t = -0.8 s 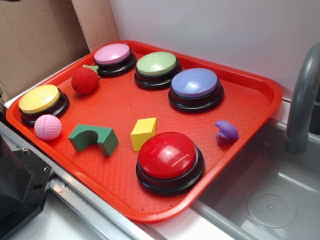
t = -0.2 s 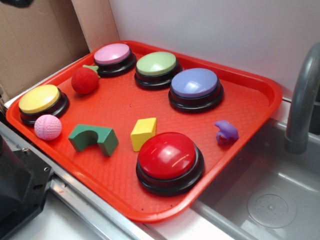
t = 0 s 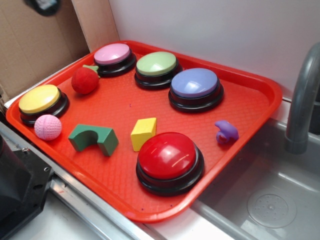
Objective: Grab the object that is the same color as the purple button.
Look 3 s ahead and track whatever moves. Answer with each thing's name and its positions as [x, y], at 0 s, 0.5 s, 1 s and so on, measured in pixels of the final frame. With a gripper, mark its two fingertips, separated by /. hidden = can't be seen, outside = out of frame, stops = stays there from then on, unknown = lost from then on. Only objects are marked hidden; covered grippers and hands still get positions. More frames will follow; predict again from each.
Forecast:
small purple toy: [227, 132] [227, 132] [227, 132] [227, 132] [227, 132] [228, 130] [226, 119]
robot's right gripper: outside/[43, 12] [130, 18]/[135, 43] [192, 59]/[187, 88] [222, 90]/[209, 122] [236, 109]/[222, 139] [237, 125]/[223, 154] [233, 126]/[224, 148]

